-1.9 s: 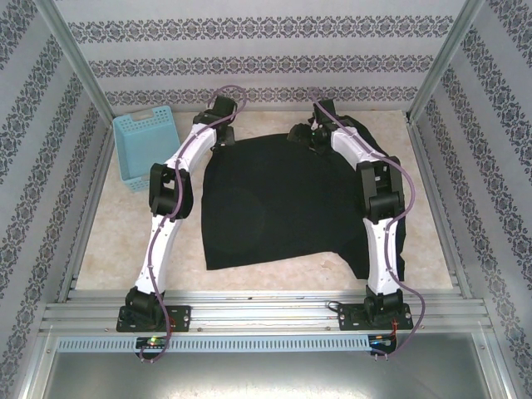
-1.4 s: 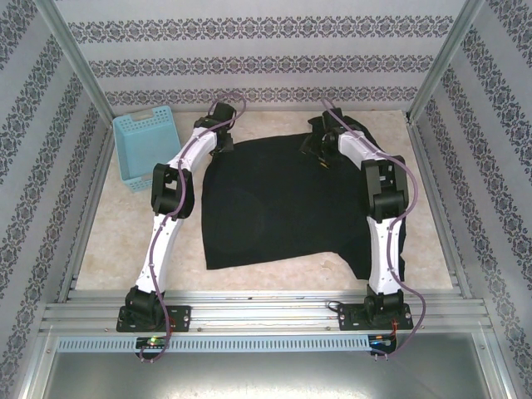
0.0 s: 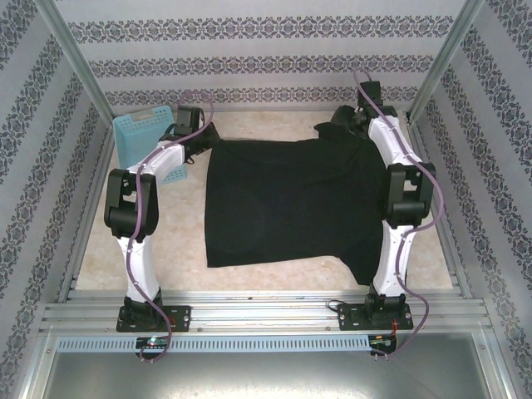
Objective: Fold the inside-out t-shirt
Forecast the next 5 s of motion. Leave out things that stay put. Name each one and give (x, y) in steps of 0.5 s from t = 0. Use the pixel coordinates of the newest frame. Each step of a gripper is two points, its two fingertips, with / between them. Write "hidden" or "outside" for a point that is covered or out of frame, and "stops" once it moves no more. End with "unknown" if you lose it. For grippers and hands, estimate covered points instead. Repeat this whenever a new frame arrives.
black t-shirt: (307, 199) (309, 201) (313, 210) (314, 210) (313, 214) (312, 224) (312, 224) (313, 222) (313, 226) stops
robot's left gripper: (215, 136)/(215, 136) (210, 145)/(210, 145) (201, 179)/(201, 178) (209, 182)/(209, 182) (206, 195)/(206, 195) (205, 195)/(205, 195) (205, 195)/(206, 195) (207, 195)/(207, 195) (206, 197)/(207, 196) (205, 201)/(206, 201) (205, 202)/(206, 201)
robot's right gripper: (339, 121)/(356, 132) (337, 163)/(350, 172) (330, 196)/(343, 206) (320, 139)/(333, 148) (333, 181)/(343, 190) (342, 145)/(355, 154) (337, 154)/(349, 160) (341, 147)/(342, 148) (355, 178)/(355, 178) (364, 183)/(373, 191) (357, 186)/(365, 194)

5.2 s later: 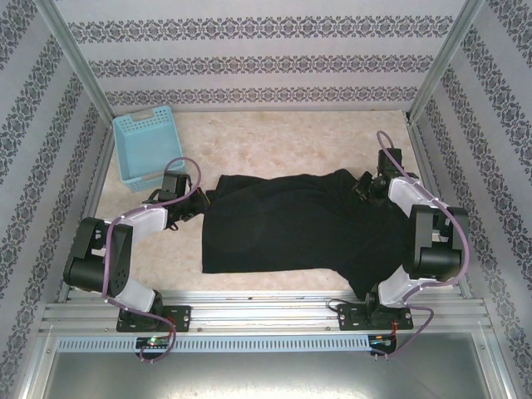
robot's left gripper: (206, 202)/(206, 202) (204, 202)/(204, 202) (204, 201)/(204, 201) (203, 201)/(203, 201) (203, 201)/(203, 201) (202, 200)/(202, 200) (202, 200)/(202, 200) (202, 200)/(202, 200) (202, 200)/(202, 200) (202, 200)/(202, 200) (203, 177)/(203, 177)
robot's right gripper: (356, 191)/(360, 194) (378, 170)/(378, 171) (368, 171)/(380, 176) (372, 180)/(378, 186) (368, 182)/(371, 185) (375, 158)/(382, 164) (372, 163)/(380, 171) (368, 167)/(376, 173) (372, 159)/(381, 165) (370, 167)/(374, 169) (373, 143)/(374, 144)

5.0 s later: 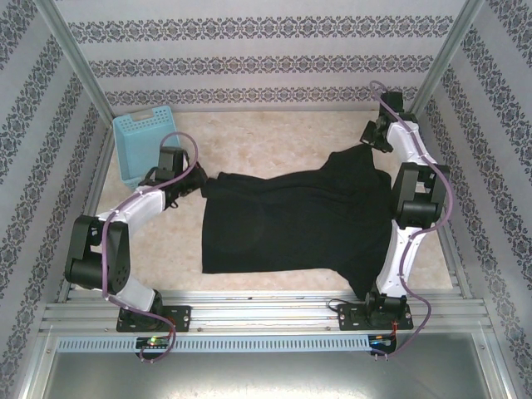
black t-shirt: (313, 220) (307, 206) (306, 197) (307, 199) (306, 207) (308, 216) (308, 218) (307, 218) (306, 213) (305, 207) (304, 200)
robot's left gripper: (203, 176)/(203, 176) (204, 131)/(205, 131) (201, 138)/(202, 138) (204, 140)/(204, 140) (201, 152)/(201, 152) (201, 174)/(202, 174) (206, 190)/(212, 187) (204, 168)/(220, 166) (215, 183)/(215, 183) (205, 150)/(205, 150) (206, 138)/(206, 138)
robot's right gripper: (373, 143)/(374, 143) (382, 100)/(383, 100) (383, 82)/(384, 82) (380, 102)/(380, 102) (393, 133)/(393, 133) (404, 171)/(405, 171) (400, 185)/(400, 185) (398, 188)/(398, 188) (397, 190)/(397, 190) (411, 158)/(411, 159) (408, 121)/(408, 122)

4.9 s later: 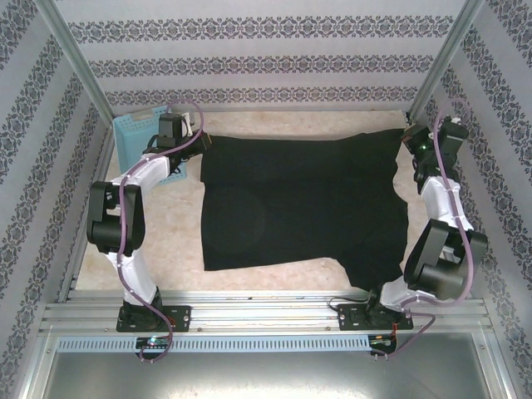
black t-shirt: (304, 202) (302, 190) (299, 185) (300, 195) (300, 205) stops
robot's left gripper: (206, 139)/(207, 139) (205, 123)/(205, 123) (207, 122)/(207, 122) (204, 151)/(204, 151) (201, 188)/(201, 188) (192, 167)/(203, 162) (202, 155)/(218, 152) (205, 157)/(218, 155) (201, 158)/(215, 156) (206, 158)/(215, 157) (210, 158)/(210, 157)
robot's right gripper: (411, 129)/(411, 129) (406, 100)/(406, 100) (397, 108)/(397, 108) (393, 145)/(394, 145) (391, 188)/(391, 188) (383, 174)/(394, 188) (355, 153)/(367, 165) (352, 155)/(364, 166) (355, 153)/(368, 165) (356, 144)/(370, 157) (371, 157)/(384, 171)

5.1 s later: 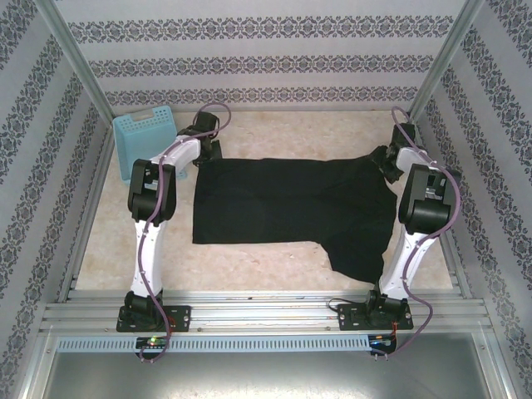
black t-shirt: (298, 205) (293, 203) (293, 203) (293, 203) (293, 203) (293, 203) (294, 203) (306, 187) stops
robot's left gripper: (208, 157)/(208, 157) (201, 152)/(201, 152) (201, 153)/(202, 152) (200, 153)/(200, 153) (199, 152)/(200, 152) (199, 147)/(210, 145) (210, 178)/(221, 175) (218, 166)/(230, 161) (195, 180)/(218, 175) (195, 222)/(212, 218) (204, 220)/(207, 219)
robot's right gripper: (373, 160)/(386, 174) (376, 163)/(388, 176) (357, 145)/(369, 156) (365, 158)/(371, 166) (371, 161)/(376, 168) (367, 150)/(380, 162) (348, 174)/(360, 187) (357, 155)/(368, 167) (363, 164)/(380, 179) (357, 211)/(376, 225) (362, 230)/(380, 245)

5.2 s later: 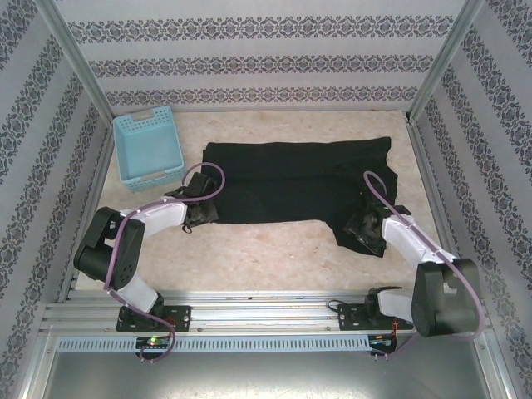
black t-shirt: (305, 186) (304, 186) (304, 186) (304, 186) (305, 186) (305, 184) (305, 173) (303, 168) (301, 167) stops
robot's left gripper: (206, 215)/(207, 215) (204, 211)/(204, 211) (200, 209)/(200, 209) (200, 208)/(200, 208) (201, 212)/(202, 212) (207, 215)/(207, 215) (208, 173)/(209, 173) (207, 160)/(207, 160) (206, 164)/(206, 164) (201, 163)/(210, 156) (228, 163)/(241, 158)
robot's right gripper: (352, 231)/(369, 244) (330, 223)/(347, 234) (351, 245)/(367, 258) (350, 254)/(362, 264) (371, 248)/(371, 249) (383, 232)/(384, 233) (387, 170)/(387, 170) (385, 139)/(385, 139) (375, 135)/(375, 135) (370, 133)/(383, 141) (347, 154)/(362, 163)

